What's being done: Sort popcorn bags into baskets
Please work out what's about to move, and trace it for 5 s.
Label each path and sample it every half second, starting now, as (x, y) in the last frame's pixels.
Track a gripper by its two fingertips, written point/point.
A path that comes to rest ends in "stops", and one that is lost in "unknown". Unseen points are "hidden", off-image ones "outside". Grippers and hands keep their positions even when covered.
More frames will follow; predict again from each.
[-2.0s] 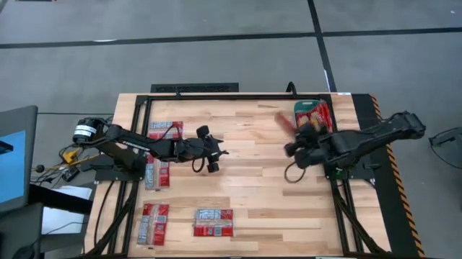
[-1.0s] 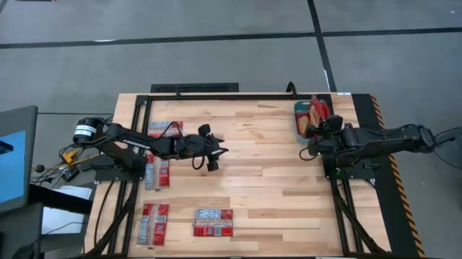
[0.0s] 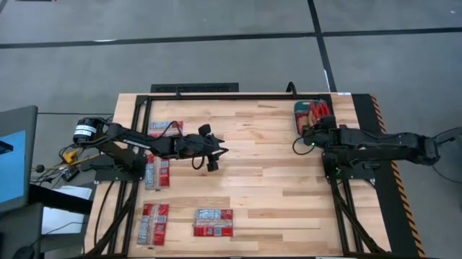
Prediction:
red popcorn bag: (165, 132) (165, 132) (165, 132) (165, 132) (165, 132) (167, 132) (169, 132) (171, 132) (175, 137) stops
robot's left gripper: (225, 141)/(227, 150) (226, 141)/(227, 150) (225, 141)/(227, 150) (224, 141)/(226, 150) (198, 134)/(202, 142) (180, 131)/(184, 138) (176, 133)/(181, 139) (178, 135)/(181, 140) (193, 144)/(193, 144) (195, 142)/(195, 143) (175, 131)/(180, 143)
robot's right gripper: (317, 121)/(318, 121) (315, 120)/(319, 120) (319, 119)/(321, 119) (316, 118)/(322, 118) (303, 114)/(312, 112) (280, 125)/(286, 120) (277, 130)/(282, 125) (276, 133)/(281, 128) (270, 143)/(274, 138) (256, 158)/(259, 151) (256, 158)/(259, 151)

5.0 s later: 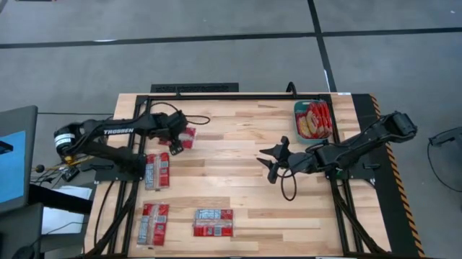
red popcorn bag: (178, 137) (179, 133) (184, 131) (195, 141) (203, 147) (203, 146) (202, 146) (202, 146) (206, 142) (219, 151) (229, 155)
robot's left gripper: (175, 131)/(180, 143) (172, 133)/(176, 141) (180, 144)/(180, 144) (204, 149)/(204, 149) (214, 152)/(214, 152) (214, 156)/(214, 156) (198, 141)/(200, 146) (197, 151)/(196, 163) (198, 151)/(198, 155) (213, 155)/(213, 155) (218, 154)/(218, 154)
robot's right gripper: (256, 158)/(259, 151) (257, 160)/(260, 152) (255, 158)/(258, 151) (253, 157)/(256, 150) (253, 158)/(255, 152) (252, 153)/(254, 146) (250, 147)/(253, 139) (248, 148)/(252, 141) (247, 154)/(250, 148) (247, 160)/(248, 154) (235, 165)/(237, 152)

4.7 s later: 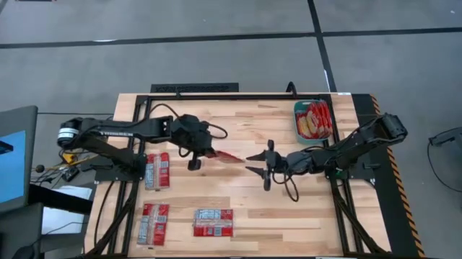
red popcorn bag: (226, 156) (232, 154) (238, 151) (253, 143) (282, 126) (306, 113) (307, 114) (309, 117) (311, 118) stops
robot's left gripper: (216, 152)/(216, 152) (217, 159)/(217, 159) (219, 158)/(219, 158) (212, 141)/(213, 147) (210, 146)/(212, 153) stops
robot's right gripper: (245, 166)/(247, 157) (230, 165)/(232, 151) (231, 162)/(231, 161) (253, 140)/(254, 140) (283, 117)/(284, 116) (303, 112)/(304, 111) (303, 113)/(304, 112) (307, 116)/(307, 116) (309, 116)/(310, 116) stops

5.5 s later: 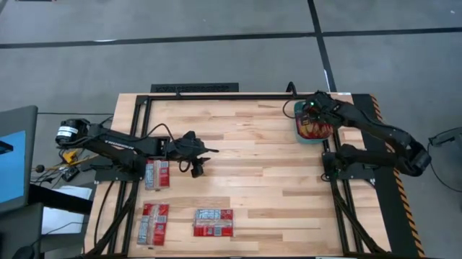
robot's left gripper: (210, 151)/(211, 158) (203, 150)/(204, 157) (209, 165)/(210, 172) (221, 158)/(223, 166) (216, 149)/(221, 162) (200, 152)/(205, 163) (172, 175)/(176, 185) (160, 179)/(163, 189) (156, 178)/(159, 188) (155, 178)/(157, 185) (162, 177)/(162, 178)
robot's right gripper: (311, 114)/(318, 113) (310, 106)/(316, 105) (287, 109)/(291, 105) (269, 127)/(272, 124) (260, 137)/(263, 134) (252, 154)/(254, 149) (250, 155)/(253, 150) (248, 155)/(251, 151) (247, 158)/(250, 153) (247, 158)/(249, 153) (246, 162)/(248, 157)

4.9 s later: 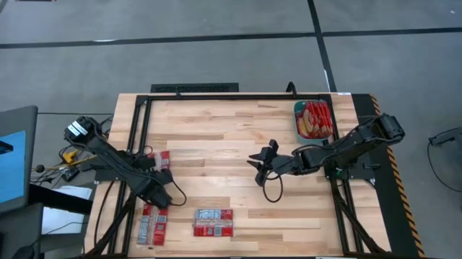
red popcorn bag: (158, 169) (183, 176) (196, 179) (206, 183) (217, 186) (226, 188) (231, 183) (248, 156) (296, 114) (307, 115) (310, 119)
robot's left gripper: (158, 177)/(158, 178) (180, 179)/(180, 179) (187, 183)/(187, 183) (197, 190)/(197, 190) (208, 193)/(208, 193) (216, 187)/(216, 187) (217, 187)/(217, 187) (214, 157)/(214, 160) (210, 143)/(212, 152) (208, 146)/(210, 156) (208, 147)/(210, 156)
robot's right gripper: (246, 161)/(249, 157) (241, 166)/(243, 160) (241, 169)/(242, 163) (241, 171)/(241, 165) (245, 186)/(244, 179) (239, 204)/(236, 188) (232, 190)/(231, 182) (245, 159)/(245, 159) (296, 111)/(296, 111) (303, 113)/(304, 113) (307, 115)/(308, 115)

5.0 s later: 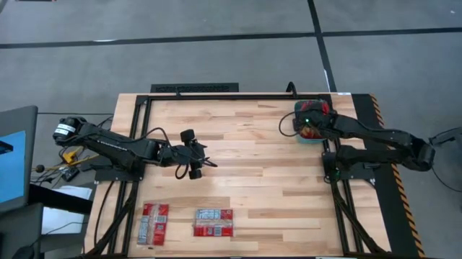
red popcorn bag: (214, 223) (214, 223) (214, 223) (214, 223) (214, 223) (215, 222) (219, 218) (221, 207) (222, 196) (218, 191) (221, 188)
robot's left gripper: (208, 147)/(210, 156) (208, 147)/(210, 156) (208, 148)/(210, 157) (204, 159)/(204, 169) (199, 205)/(195, 215) (205, 227)/(200, 236) (205, 218)/(203, 224) (212, 207)/(212, 207) (215, 196)/(215, 196) (214, 191)/(214, 191) (210, 191)/(210, 194)
robot's right gripper: (307, 115)/(308, 115) (307, 115)/(311, 114) (306, 114)/(314, 112) (296, 106)/(303, 104) (260, 134)/(263, 128) (250, 170)/(251, 162) (253, 178)/(254, 171) (250, 189)/(250, 182) (233, 210)/(230, 197) (230, 199)/(229, 194) (230, 191)/(230, 190)

